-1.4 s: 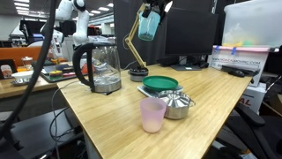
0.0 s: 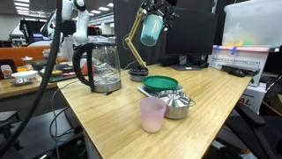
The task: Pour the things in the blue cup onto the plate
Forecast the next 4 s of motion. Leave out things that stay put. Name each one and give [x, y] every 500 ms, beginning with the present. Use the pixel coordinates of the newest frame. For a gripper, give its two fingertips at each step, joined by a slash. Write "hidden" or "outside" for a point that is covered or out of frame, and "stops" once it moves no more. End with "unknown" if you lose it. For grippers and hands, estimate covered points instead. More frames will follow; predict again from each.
translucent blue cup: [151, 30] [146, 28] [146, 28] [146, 29] [149, 33] [155, 40] [160, 47] [153, 48] [147, 48]
black robot gripper: [146, 20]/[161, 28] [141, 18]/[157, 27] [141, 18]/[157, 27] [141, 19]/[157, 28] [144, 23]/[160, 32] [150, 31]/[165, 40] [156, 38]/[171, 48] [150, 39]/[164, 49] [143, 39]/[157, 48]

